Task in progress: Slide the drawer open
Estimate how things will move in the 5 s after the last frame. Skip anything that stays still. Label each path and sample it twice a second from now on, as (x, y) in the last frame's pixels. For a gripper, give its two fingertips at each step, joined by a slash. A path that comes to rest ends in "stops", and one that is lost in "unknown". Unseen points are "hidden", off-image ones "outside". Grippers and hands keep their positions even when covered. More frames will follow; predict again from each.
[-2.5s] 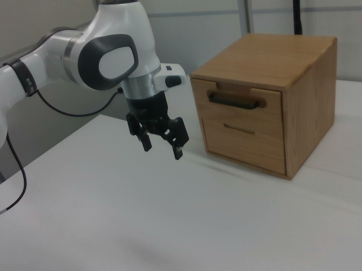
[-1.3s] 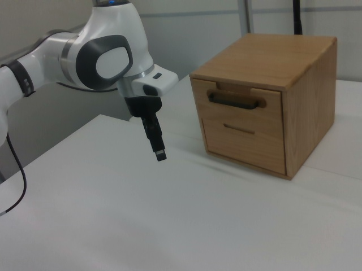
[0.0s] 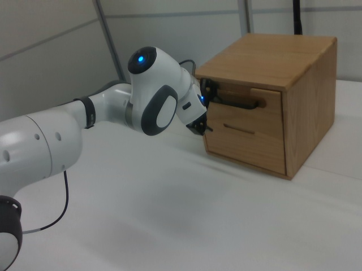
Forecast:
wooden drawer with black handle: (253, 91) (253, 91) (253, 92) (253, 92) (252, 93) (247, 98) (241, 105) (239, 107) stops
gripper: (213, 131)/(221, 103) (226, 118)/(231, 88) (229, 117)/(232, 99) (230, 106)/(231, 101) (229, 106)/(230, 101) (223, 112)/(224, 106) (214, 120)/(216, 115) (210, 123)/(211, 118) (208, 126)/(210, 121) (211, 131)/(217, 115) (217, 128)/(220, 120)

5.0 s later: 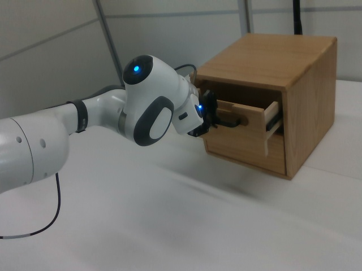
wooden drawer with black handle: (238, 107) (231, 115) (224, 124) (218, 130) (213, 136) stops
gripper: (217, 128)/(220, 120) (215, 127)/(217, 123) (197, 141)/(199, 136) (182, 153)/(184, 149) (173, 156)/(176, 152) (166, 161)/(174, 151) (158, 163)/(174, 140) (161, 163)/(166, 138) (171, 161)/(157, 141) (173, 174)/(149, 161) (178, 177)/(149, 168)

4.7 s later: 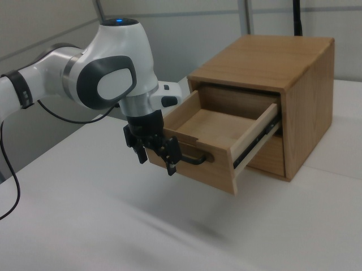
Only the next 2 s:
gripper: (175, 174)/(148, 163) (181, 176)/(152, 169) (184, 166)/(155, 162) (182, 164)/(156, 156) (180, 161)/(156, 152)

